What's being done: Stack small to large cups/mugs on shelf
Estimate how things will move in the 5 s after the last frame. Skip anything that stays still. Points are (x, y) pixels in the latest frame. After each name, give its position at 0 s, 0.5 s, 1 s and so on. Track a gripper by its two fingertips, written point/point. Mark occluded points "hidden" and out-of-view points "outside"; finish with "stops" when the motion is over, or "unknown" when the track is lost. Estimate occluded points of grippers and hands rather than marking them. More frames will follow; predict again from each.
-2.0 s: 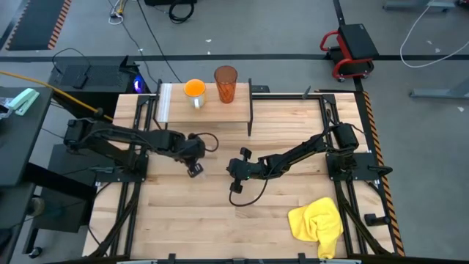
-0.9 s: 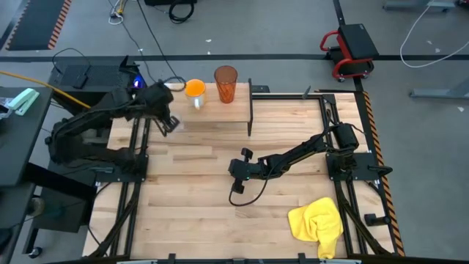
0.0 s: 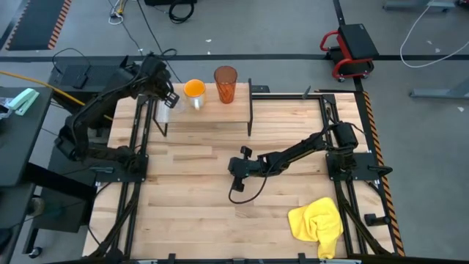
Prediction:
robot's left gripper: (168, 93)/(168, 93) (165, 91)/(167, 91) (166, 91)/(166, 91) (165, 89)/(166, 90) (162, 89)/(163, 89) (163, 98)/(164, 99) (166, 119)/(166, 119) (178, 144)/(179, 144) (185, 151)/(186, 153) (185, 151)/(186, 152) (185, 148)/(185, 149)
robot's right gripper: (229, 169)/(229, 168) (229, 168)/(229, 167) (229, 168)/(229, 167) (229, 168)/(229, 167) (229, 168)/(229, 167) (228, 168)/(229, 167) (231, 170)/(232, 169) (246, 162)/(246, 160) (258, 142)/(260, 137) (272, 150)/(275, 144) (287, 156)/(288, 151)

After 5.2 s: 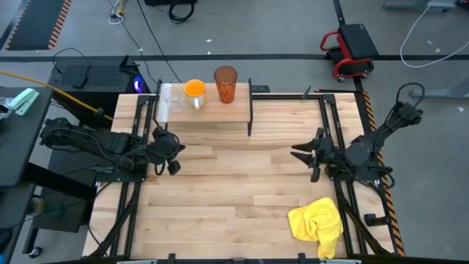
robot's left gripper: (185, 147)/(185, 148) (186, 147)/(186, 148) (187, 146)/(187, 148) (187, 146)/(187, 148) (187, 146)/(187, 147) (187, 146)/(187, 148) (189, 146)/(190, 147) (191, 140)/(192, 141) (191, 139)/(191, 141) (189, 145)/(189, 147) (192, 142)/(193, 144)
robot's right gripper: (290, 153)/(291, 147) (289, 150)/(290, 146) (294, 137)/(294, 132) (290, 138)/(291, 132) (284, 135)/(287, 132) (278, 149)/(281, 146) (277, 150)/(281, 147) (278, 150)/(281, 147) (278, 151)/(281, 147) (277, 152)/(279, 148) (274, 146)/(276, 141)

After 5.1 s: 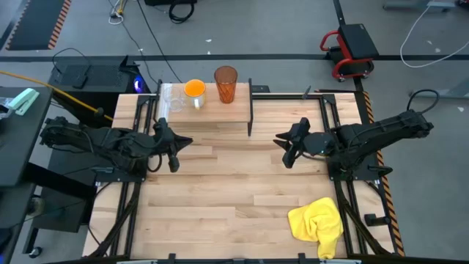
robot's right gripper: (273, 141)/(276, 137) (274, 144)/(276, 141) (271, 146)/(274, 143) (270, 151)/(274, 148) (272, 151)/(273, 150) (272, 151)/(272, 151) (258, 130)/(258, 130) (264, 124)/(264, 123) (264, 150)/(264, 150) (270, 167)/(270, 167) (271, 164)/(272, 163)

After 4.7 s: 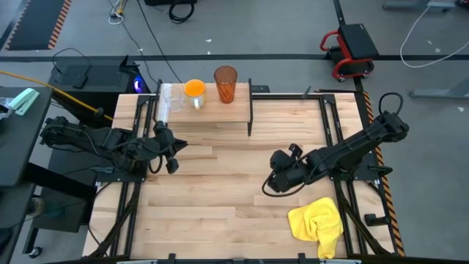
robot's right gripper: (271, 165)/(272, 164) (271, 163)/(272, 162) (271, 160)/(272, 159) (270, 154)/(271, 153) (272, 142)/(273, 141) (282, 149)/(283, 148) stops

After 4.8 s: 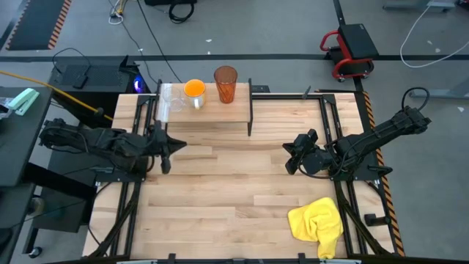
robot's left gripper: (186, 143)/(187, 144) (189, 153)/(189, 154) (189, 143)/(189, 145) (193, 146)/(194, 149) stops
robot's right gripper: (283, 146)/(283, 145) (281, 154)/(282, 153) (281, 154)/(281, 153) (280, 153)/(281, 152) (281, 152)/(281, 151) (280, 146)/(281, 145) (274, 139)/(275, 138) (267, 143)/(271, 138) (268, 156)/(273, 151) (271, 156)/(273, 154) (270, 140)/(270, 140)

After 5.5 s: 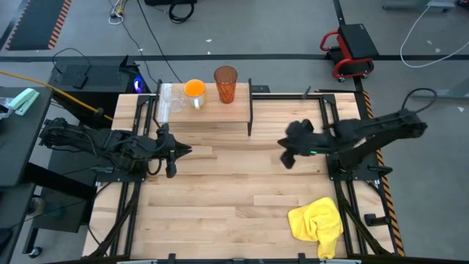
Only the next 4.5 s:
robot's left gripper: (191, 147)/(192, 150) (188, 144)/(189, 146) (182, 142)/(183, 144) (177, 140)/(178, 142) (172, 136)/(173, 138) (167, 133)/(168, 135) (172, 134)/(172, 135) (177, 139)/(177, 141) (179, 143)/(180, 144) (180, 144)/(180, 146)
robot's right gripper: (278, 142)/(278, 142) (291, 145)/(291, 145) (291, 143)/(291, 143) (299, 147)/(299, 147) (309, 141)/(309, 140) (310, 139)/(309, 139) (309, 139)/(309, 139) (303, 145)/(303, 145) (299, 149)/(299, 149) (296, 152)/(296, 152)

